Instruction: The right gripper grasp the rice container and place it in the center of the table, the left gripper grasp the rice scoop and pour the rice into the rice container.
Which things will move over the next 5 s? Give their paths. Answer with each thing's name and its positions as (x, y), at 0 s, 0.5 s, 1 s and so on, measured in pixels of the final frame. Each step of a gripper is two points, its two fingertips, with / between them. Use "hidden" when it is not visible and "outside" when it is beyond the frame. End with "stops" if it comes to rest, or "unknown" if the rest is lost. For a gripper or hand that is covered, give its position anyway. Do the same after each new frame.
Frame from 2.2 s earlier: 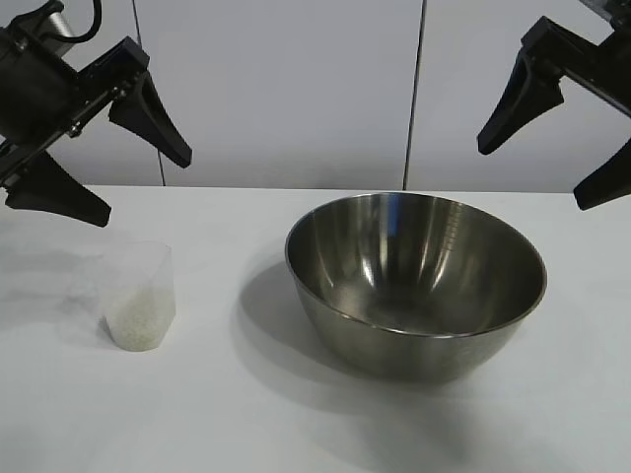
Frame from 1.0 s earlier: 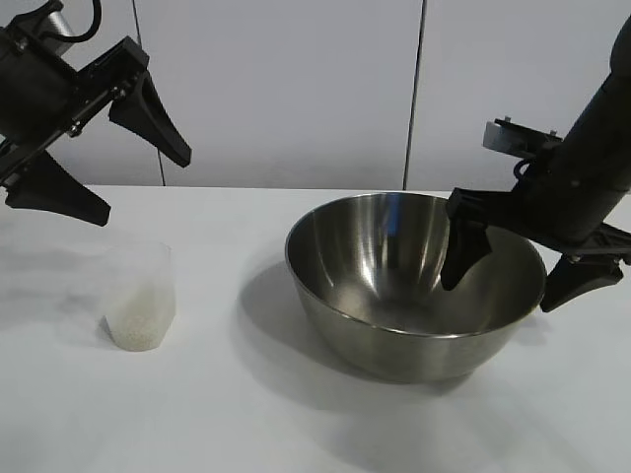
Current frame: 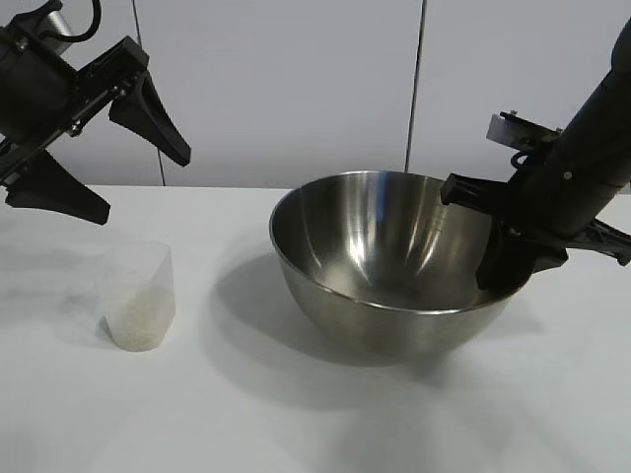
stainless steel bowl: (399, 265) (364, 267) (320, 312) (308, 324) stops
left gripper: (186, 161)/(106, 217) (186, 161)/(106, 217) (186, 161)/(106, 217) (186, 161)/(106, 217) (186, 161)/(106, 217) (186, 161)/(106, 217) (186, 161)/(106, 217) (186, 161)/(106, 217) (186, 160)/(106, 216) (189, 149)/(111, 204) (144, 136)/(100, 174)
right gripper: (483, 285)/(499, 285) (450, 285)/(466, 285) (411, 316)/(430, 315) (385, 279)/(455, 275) (461, 164)/(530, 169) (623, 120)/(629, 133) outside outside outside outside outside

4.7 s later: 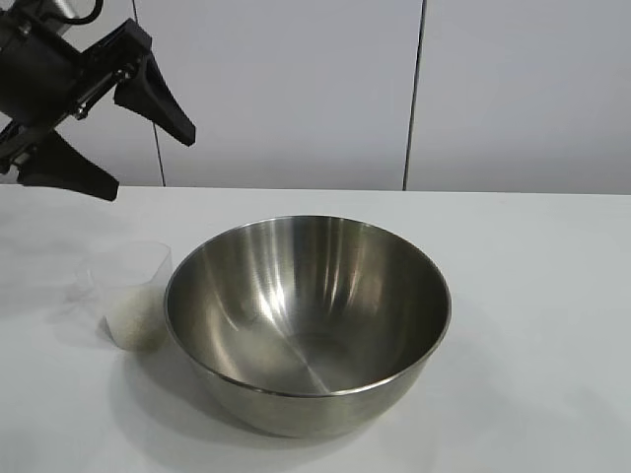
clear plastic rice scoop: (132, 294) (132, 294) (132, 294) (132, 294) (132, 294) (132, 294) (132, 294) (132, 294) (132, 294) (119, 291) (111, 238)
left gripper: (191, 141)/(115, 194) (108, 132)/(87, 159) (61, 169)/(66, 184) (57, 294)/(66, 301) (59, 333)/(72, 338) (70, 317)/(85, 324) (80, 301)/(99, 310) (85, 291)/(106, 302) (96, 270)/(108, 278) (86, 262)/(92, 271) (79, 205)/(85, 213)

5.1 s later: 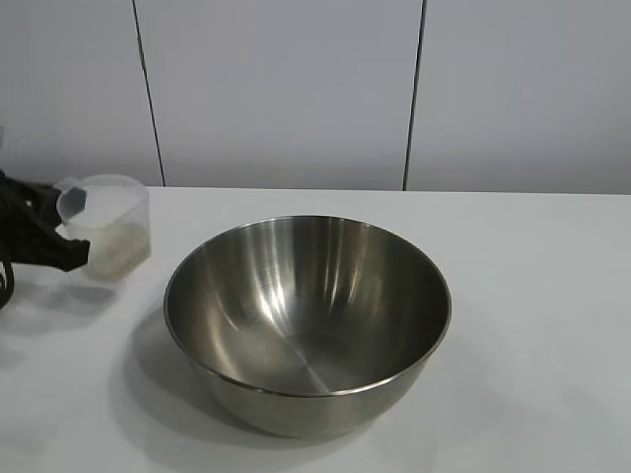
clear plastic rice scoop: (108, 226) (165, 170) (252, 195) (299, 194) (302, 183) (277, 225) (277, 210) (287, 190) (302, 198) (339, 245) (250, 169)
left gripper: (77, 191)/(84, 199) (154, 119)/(160, 124) (271, 137)/(278, 136) (325, 131)/(332, 128) (325, 123)/(333, 119) (320, 184)/(330, 179) (323, 194)/(336, 190) (334, 183)/(350, 180) (350, 183)/(368, 179) (386, 191)/(399, 186) (250, 124)/(260, 126)

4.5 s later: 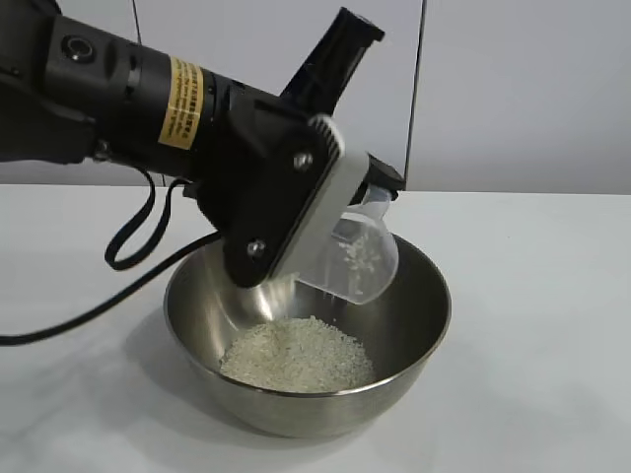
clear plastic rice scoop: (342, 249) (246, 166) (153, 102) (101, 250) (115, 290) (124, 297) (130, 295) stops
left gripper: (388, 192)/(401, 186) (244, 121)/(254, 123) (108, 69)/(116, 78) (66, 221)/(73, 230) (86, 256)/(93, 265) (73, 303)/(93, 312) (68, 249)/(87, 256) (35, 103)/(52, 120) outside outside outside

